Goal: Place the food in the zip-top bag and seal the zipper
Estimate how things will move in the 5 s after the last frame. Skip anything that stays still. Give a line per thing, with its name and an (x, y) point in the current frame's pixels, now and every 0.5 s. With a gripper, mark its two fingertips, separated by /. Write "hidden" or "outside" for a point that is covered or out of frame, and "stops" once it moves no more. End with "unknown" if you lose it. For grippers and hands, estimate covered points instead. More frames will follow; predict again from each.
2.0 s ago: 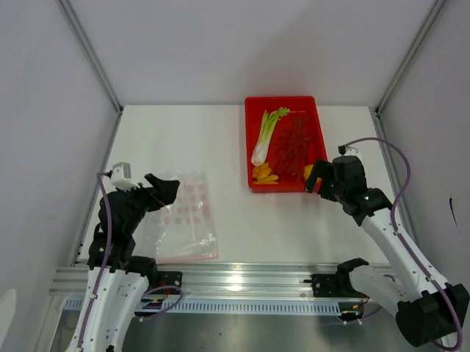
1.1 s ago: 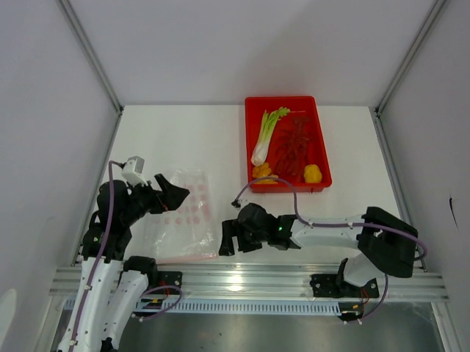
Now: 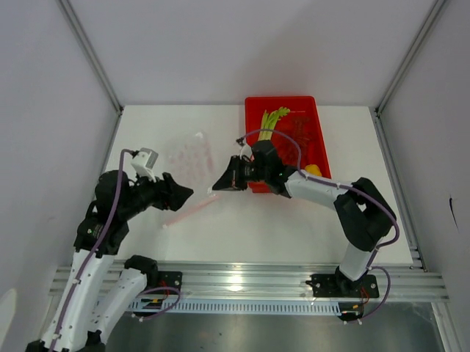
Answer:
clear zip-top bag: (188, 178) (213, 159) (215, 158) (215, 158) (217, 156) (218, 155) (218, 156) (219, 156) (219, 156) (216, 156) (213, 157)
robot's left gripper: (175, 185)/(192, 190) (181, 185)/(202, 193) (190, 181)/(207, 186) (192, 182)/(208, 187) (189, 186)/(208, 191) (190, 195)/(208, 201) (192, 192)/(210, 198) (202, 187)/(215, 192) (208, 186)/(208, 186) (200, 190)/(212, 194) (197, 188)/(208, 191)
robot's right gripper: (213, 188)/(213, 188) (224, 170)/(224, 170) (225, 167)/(225, 167) (224, 166)/(224, 166) (223, 165)/(223, 165) (223, 165)/(223, 165) (222, 167)/(222, 167) (220, 169)/(220, 169) stops

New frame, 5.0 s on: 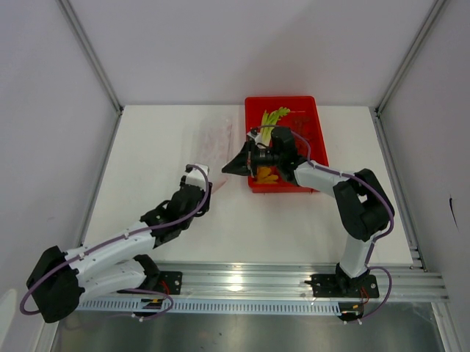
clear zip-top bag: (212, 157) (217, 155) (218, 156) (201, 181) (207, 188) (213, 189) (206, 188) (198, 189) (201, 187) (205, 184) (207, 185)
robot's left gripper: (197, 188)/(208, 191) (199, 187)/(207, 189) (206, 184)/(206, 184) (203, 184)/(203, 184) (214, 196)/(214, 196) (223, 192)/(223, 192) (200, 186)/(200, 186) (201, 187)/(201, 187) (206, 181)/(206, 181) (213, 177)/(213, 177) (214, 180)/(214, 180)
robot's right gripper: (222, 170)/(222, 170) (220, 170)/(220, 170) (221, 170)/(224, 175) (244, 183)/(256, 187) (234, 195)/(245, 193) (223, 196)/(232, 194) (221, 171)/(221, 171) (225, 183)/(225, 183) (232, 185)/(244, 184) (276, 152)/(291, 155) (291, 147)/(305, 151)

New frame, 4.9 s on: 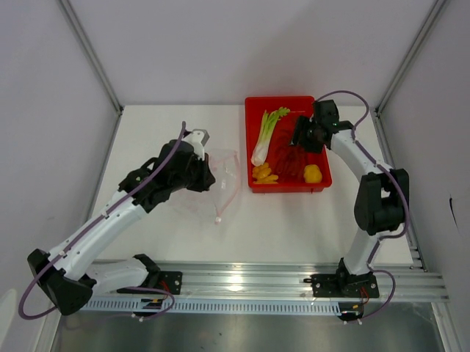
clear zip-top bag: (206, 185) (208, 186) (208, 186) (208, 186) (208, 185) (209, 184) (209, 183) (209, 182) (208, 181) (214, 170) (218, 165)
red toy lobster: (295, 147) (295, 147) (290, 145) (289, 140) (289, 134) (287, 136) (283, 141) (283, 142) (286, 140) (295, 127) (292, 126)
robot's left gripper: (214, 179)/(214, 179) (216, 181)/(216, 181) (217, 181)/(217, 181) (217, 181)/(217, 181) (218, 181)/(218, 181) (220, 178)/(220, 178) (218, 175)/(218, 175) (217, 174)/(217, 174) (216, 176)/(216, 176) (220, 168)/(220, 168) (231, 155)/(231, 155)
robot's right gripper: (290, 145)/(304, 150) (300, 142)/(312, 146) (299, 148)/(305, 150) (297, 146)/(299, 147) (301, 124)/(303, 125) (298, 138)/(299, 140) (295, 153)/(295, 154) (296, 151)/(295, 153) (292, 147)/(291, 148) (300, 142)/(300, 144) (305, 133)/(305, 135)

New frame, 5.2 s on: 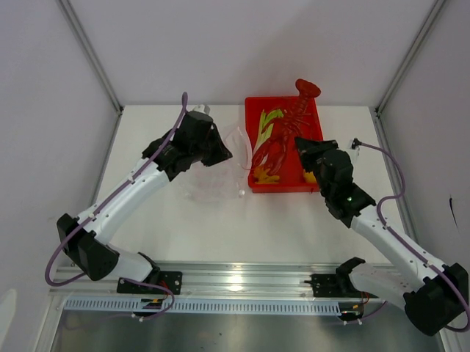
clear zip-top bag: (218, 166) (215, 167) (215, 169) (216, 170) (220, 170) (224, 172) (230, 173) (232, 177) (233, 181) (236, 188) (241, 198)
red toy lobster: (287, 128) (299, 110) (294, 103) (273, 109) (266, 112) (269, 117) (269, 121) (263, 125) (254, 132) (252, 141) (253, 150)
robot's left gripper: (230, 155)/(230, 155) (229, 155)/(229, 155) (230, 156)/(230, 156) (233, 157)/(233, 157) (238, 157)/(238, 157) (240, 155)/(240, 155) (244, 152)/(244, 152) (248, 153)/(248, 153) (248, 149)/(248, 149) (254, 149)/(254, 149) (257, 152)/(257, 152)
robot's right gripper: (298, 138)/(298, 139) (309, 123)/(310, 125) (303, 116)/(304, 118) (284, 120)/(285, 122) (275, 124)/(276, 126) (279, 130)/(280, 131) (279, 131)/(280, 133) (273, 132)/(275, 133) (263, 139)/(265, 140) (260, 144)/(261, 145) (265, 153)/(267, 154)

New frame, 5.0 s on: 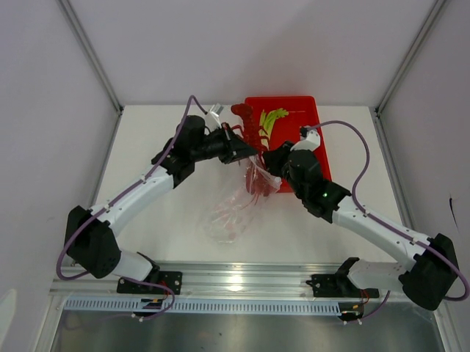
clear zip-top bag: (241, 197) (236, 206) (229, 212) (222, 216) (217, 216) (214, 211) (213, 213) (211, 213) (208, 207) (209, 204) (211, 203)
red toy lobster: (253, 150) (254, 166) (254, 178) (246, 185) (236, 188) (231, 186) (230, 187) (229, 188) (234, 180) (244, 182) (243, 191)
robot's left gripper: (257, 152)/(257, 152) (253, 159)/(253, 159) (248, 168)/(248, 168) (243, 171)/(243, 171) (241, 174)/(241, 174) (241, 174)/(241, 174) (241, 174)/(241, 174) (241, 174)/(241, 174) (237, 173)/(237, 173) (238, 171)/(238, 171) (241, 177)/(241, 177)
robot's right gripper: (265, 153)/(267, 154) (266, 171)/(268, 172) (267, 181)/(270, 183) (265, 180)/(276, 186) (274, 138)/(290, 143) (253, 152)/(265, 153) (251, 159)/(258, 160) (251, 159)/(251, 159) (256, 154)/(256, 154) (272, 161)/(272, 161) (269, 171)/(269, 171)

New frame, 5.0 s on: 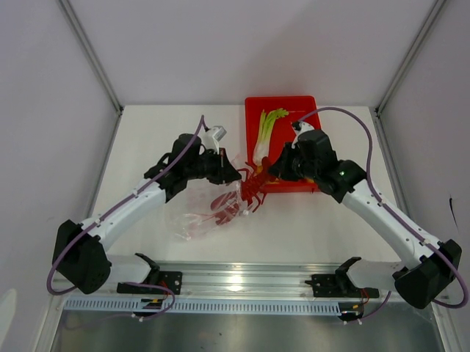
clear zip-top bag: (211, 203) (209, 202) (209, 201) (215, 198) (219, 195) (223, 192) (227, 191) (225, 191) (223, 193) stops
red toy lobster: (243, 191) (242, 188) (240, 186) (232, 190) (231, 190) (231, 191) (231, 196) (228, 197) (226, 199) (224, 202) (223, 202)
robot's left gripper: (241, 176)/(241, 176) (243, 177)/(243, 177) (240, 180)/(240, 180) (244, 179)/(244, 179) (243, 177)/(243, 177) (250, 171)/(250, 171) (251, 172)/(251, 172) (239, 166)/(239, 166) (234, 169)/(234, 169) (234, 173)/(234, 173) (234, 174)/(234, 174)
robot's right gripper: (270, 171)/(270, 171) (265, 170)/(265, 170) (273, 164)/(273, 164) (259, 171)/(259, 171) (262, 168)/(262, 168) (256, 173)/(256, 173) (247, 171)/(262, 175) (277, 141)/(291, 146) (276, 134)/(287, 140) (267, 139)/(278, 146) (261, 140)/(266, 143)

